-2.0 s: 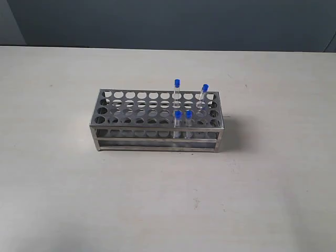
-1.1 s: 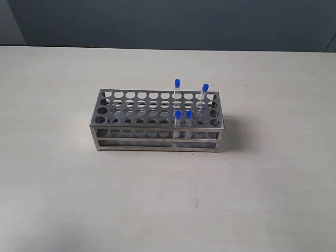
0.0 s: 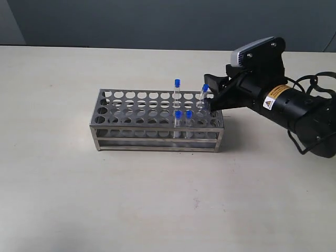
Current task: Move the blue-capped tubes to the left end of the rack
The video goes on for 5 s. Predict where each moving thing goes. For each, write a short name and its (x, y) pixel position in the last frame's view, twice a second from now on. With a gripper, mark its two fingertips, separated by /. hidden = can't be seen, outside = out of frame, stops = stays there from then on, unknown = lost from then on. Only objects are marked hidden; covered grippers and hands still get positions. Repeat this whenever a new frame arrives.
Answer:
blue-capped clear tube: (202, 99) (201, 99) hidden (181, 38) (137, 41) (104, 76) (107, 93) (108, 98) stops
robot's right gripper: (206, 78)/(228, 69) (194, 83)/(213, 74) (197, 87)/(202, 84) (199, 25)/(206, 21) (111, 18)/(118, 13) (87, 59)/(93, 54) (92, 78)/(98, 73) (112, 26)/(129, 18) (172, 60)/(187, 53) (161, 80)/(182, 69) (168, 85)/(176, 82)

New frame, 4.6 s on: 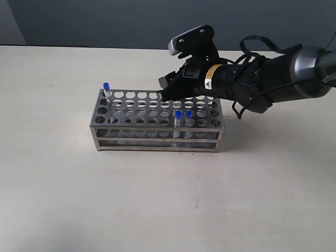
blue-capped clear tube: (177, 96) hidden hidden hidden hidden (101, 90) hidden (104, 105) stops
robot's right gripper: (160, 82)/(180, 72) (169, 84)/(174, 82) (155, 31)/(161, 28) (85, 56)/(91, 51) (80, 72)/(86, 67) (79, 68)/(85, 63) (86, 88)/(91, 83) (88, 92)/(103, 79) (127, 43)/(146, 31) (176, 101)/(192, 94) (183, 100)/(199, 94)

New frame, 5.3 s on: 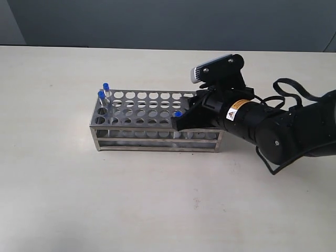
blue-capped clear tube: (188, 124) (188, 124) (189, 125) (190, 125) (190, 125) (190, 125) hidden (128, 44) (109, 74) (97, 90) (96, 87)
robot's right gripper: (182, 103)/(198, 96) (182, 102)/(199, 96) (181, 97)/(197, 89) (196, 121)/(213, 113) (186, 129)/(201, 119) (183, 122)/(198, 113) (184, 114)/(189, 111) (163, 44)/(169, 40) (84, 68)/(89, 64) (80, 86)/(85, 81) (78, 85)/(83, 80)

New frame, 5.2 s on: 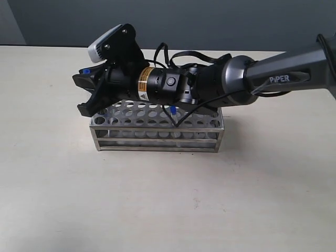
blue-capped clear tube: (94, 86) (99, 93) (104, 99) (109, 106) (109, 106) (109, 106) (109, 106) (109, 106) (109, 106) hidden hidden
blue-capped clear tube: (176, 121) (176, 121) (176, 121) (176, 121) (176, 121) (176, 121) (174, 104) (150, 48) (94, 82) (97, 98) (99, 112)
robot's right gripper: (76, 85)/(82, 80) (89, 90)/(94, 85) (90, 100)/(105, 86) (116, 68)/(134, 55) (166, 90)/(183, 81) (166, 110)/(181, 101) (170, 110)/(175, 106) (141, 27)/(148, 23) (80, 74)/(86, 69) (83, 90)/(89, 85) (87, 106)/(92, 101)

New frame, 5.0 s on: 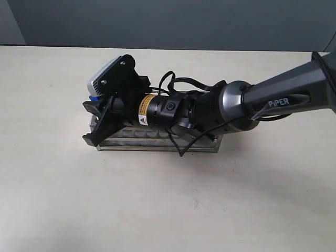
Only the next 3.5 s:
blue-capped clear tube: (99, 112) (103, 120) stops
robot's right gripper: (87, 106)/(92, 101) (91, 90)/(98, 85) (257, 7)/(257, 7) outside outside outside outside outside

